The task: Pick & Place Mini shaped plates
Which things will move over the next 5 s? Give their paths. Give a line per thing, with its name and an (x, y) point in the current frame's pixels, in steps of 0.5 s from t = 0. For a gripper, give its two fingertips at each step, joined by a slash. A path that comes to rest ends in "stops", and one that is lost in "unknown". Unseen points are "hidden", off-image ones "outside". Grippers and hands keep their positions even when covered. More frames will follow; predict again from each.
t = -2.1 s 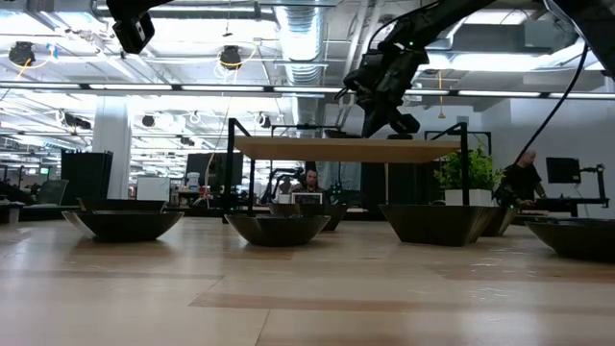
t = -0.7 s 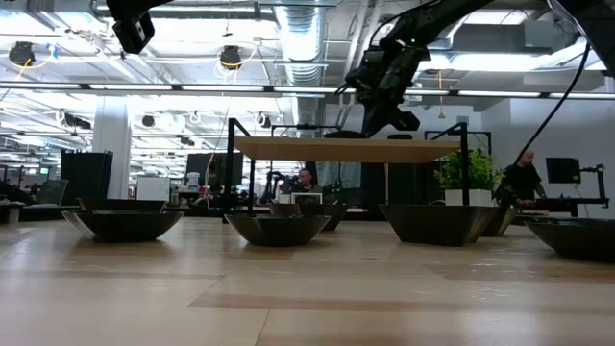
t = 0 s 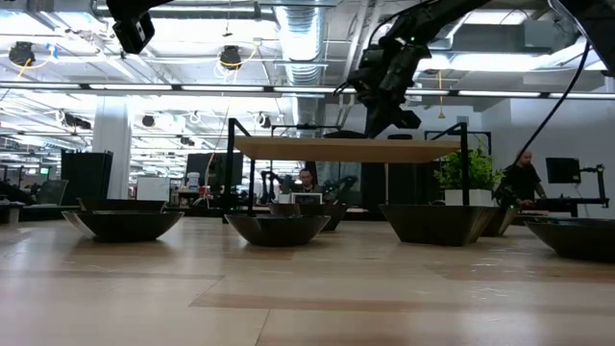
robot's right gripper: (365, 137)/(368, 139) (372, 67)/(373, 70) outside/(448, 7) (561, 37)/(563, 43) (606, 104)/(610, 109) (602, 141)/(609, 144) (611, 147)/outside outside outside outside outside

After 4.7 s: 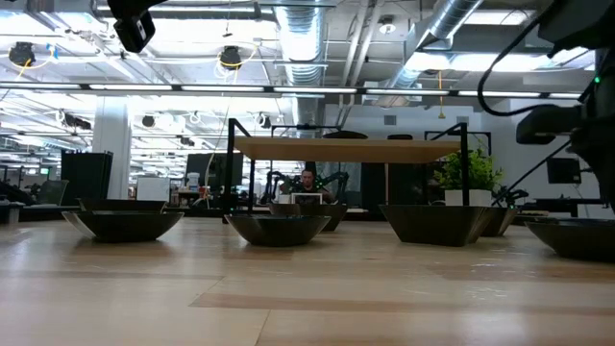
small black oval plate: (588, 235) (588, 235) (588, 232) (585, 234) (584, 234) (585, 231) (585, 226) (586, 221) (586, 213) (575, 149) (487, 78)
robot's right gripper: outside outside outside outside outside outside outside outside outside outside (526, 65)/(526, 65)

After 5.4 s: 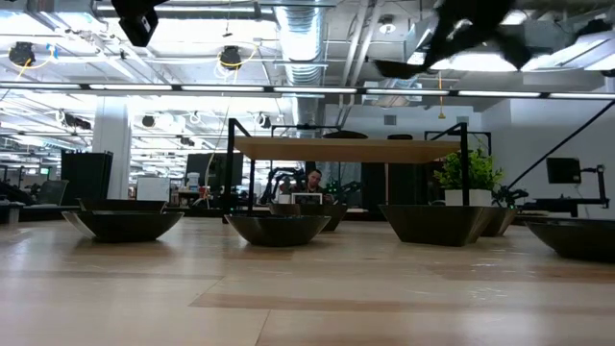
small black oval plate: (400, 69) (369, 89) (345, 108) (353, 118) (350, 119) (345, 122) (343, 127) (346, 131) (346, 135) stops
robot's right gripper: (420, 68)/(420, 68) (347, 89)/(347, 89) (347, 105)/(347, 105) (356, 115)/(356, 115) (355, 115)/(355, 115) (340, 129)/(340, 129) (349, 126)/(349, 126) (352, 130)/(352, 130) (351, 129)/(353, 131) (346, 124)/(349, 128) (341, 91)/(345, 95)

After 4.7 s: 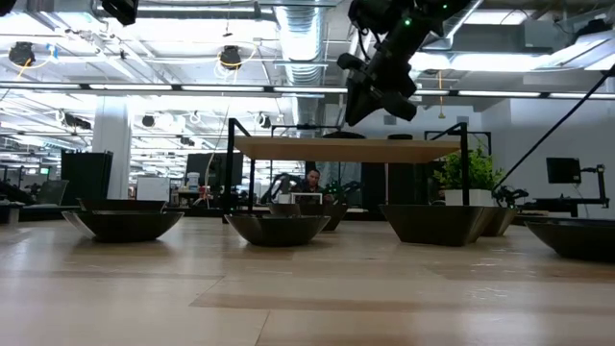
robot's right gripper: (344, 121)/(347, 125) (340, 39)/(344, 44) outside (491, 9)/(494, 19) (589, 24)/(594, 32) (613, 106)/outside (603, 74)/(605, 77) (576, 62)/(583, 70) (613, 136)/outside outside outside

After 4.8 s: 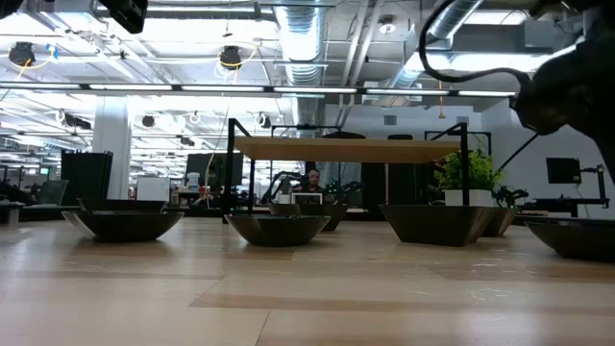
small black oval plate: (588, 240) (588, 240) (588, 240) (586, 217) (583, 193) (578, 145) (464, 10) (373, 14) (343, 69) (340, 114) (341, 128)
robot's right gripper: outside outside outside outside outside outside (467, 13)/(467, 13) (385, 20)/(385, 20) (352, 79)/(352, 79) (350, 124)/(350, 124) (357, 131)/(357, 131)

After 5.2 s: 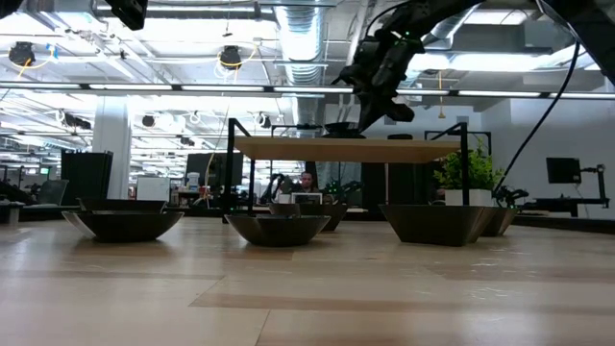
robot's left gripper: outside outside outside outside outside outside outside outside outside outside (156, 27)/outside
robot's right gripper: (358, 132)/(358, 132) (357, 132)/(357, 132) (358, 133)/(358, 133) (356, 139)/(356, 139) (357, 140)/(357, 140) (357, 135)/(362, 139) (362, 71)/(365, 76) outside outside outside outside

